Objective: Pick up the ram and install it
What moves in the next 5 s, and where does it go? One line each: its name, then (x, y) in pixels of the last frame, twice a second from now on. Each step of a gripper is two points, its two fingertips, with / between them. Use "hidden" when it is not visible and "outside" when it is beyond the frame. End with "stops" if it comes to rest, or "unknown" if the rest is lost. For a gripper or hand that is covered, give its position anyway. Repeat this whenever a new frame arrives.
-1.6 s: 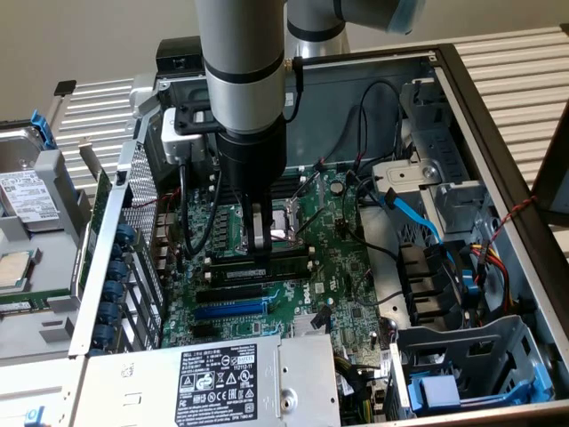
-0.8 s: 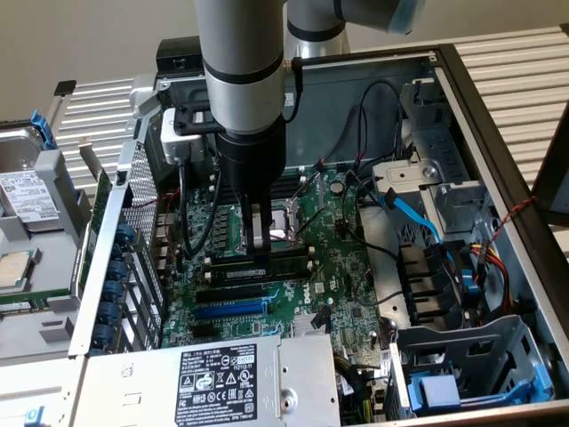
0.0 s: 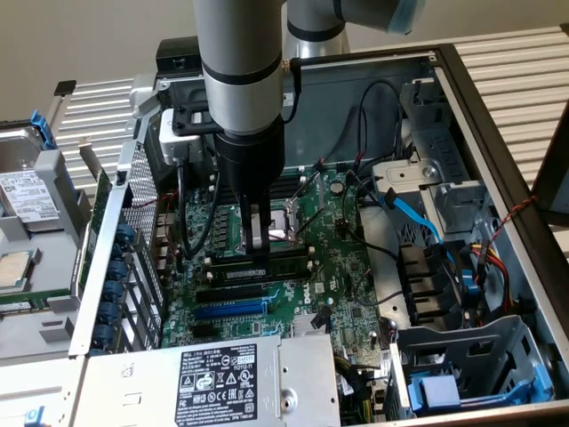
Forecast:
black two-finger gripper: (260, 264)/(260, 261) (260, 264)/(260, 260) (259, 259)/(259, 256) (259, 253)/(259, 249) (258, 249)/(258, 245) stops

